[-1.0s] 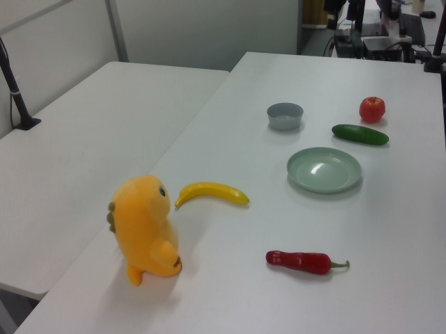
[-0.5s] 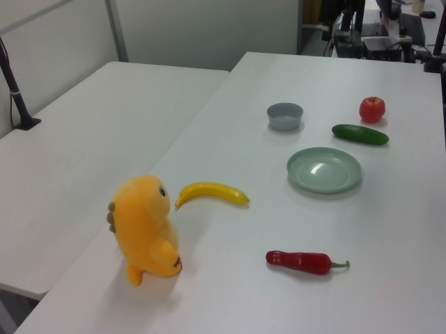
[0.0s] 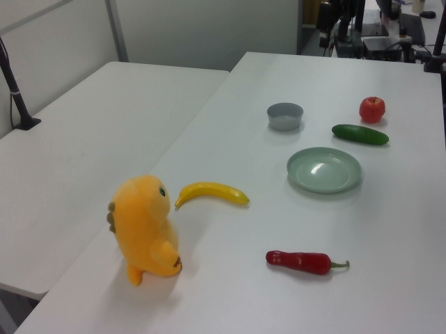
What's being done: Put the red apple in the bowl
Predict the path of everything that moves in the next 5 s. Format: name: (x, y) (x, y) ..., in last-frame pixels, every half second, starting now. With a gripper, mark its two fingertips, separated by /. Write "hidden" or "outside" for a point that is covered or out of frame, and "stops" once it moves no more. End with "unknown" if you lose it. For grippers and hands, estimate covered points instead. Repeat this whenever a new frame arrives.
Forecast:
red apple: (372, 110) (372, 110) (372, 110) (372, 110) (372, 110) (372, 110) (372, 109) (369, 105) (350, 92) (316, 86) (293, 95)
gripper: (341, 39)/(325, 49) (323, 68)/(309, 79) (321, 84)/(306, 97) (354, 76)/(340, 90) (381, 75)/(371, 91) (381, 90)/(373, 107) (381, 97)/(373, 114) (377, 101)/(371, 114) (360, 86)/(349, 96) (327, 83)/(311, 90) (301, 99)/(285, 104)

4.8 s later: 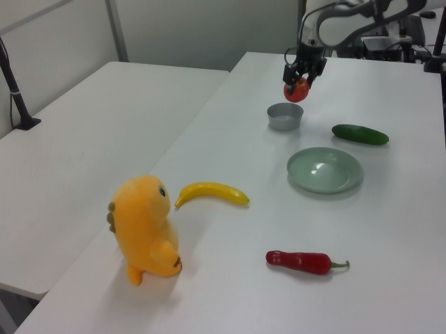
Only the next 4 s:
red apple: (296, 89) (289, 100) (284, 110) stops
gripper: (307, 89)/(291, 94) (299, 101)/(284, 106) (300, 98)/(279, 104) (313, 78)/(295, 88) (326, 72)/(311, 84) (325, 76)/(311, 87) (330, 84)/(318, 96) (339, 75)/(327, 88) (342, 74)/(331, 89)

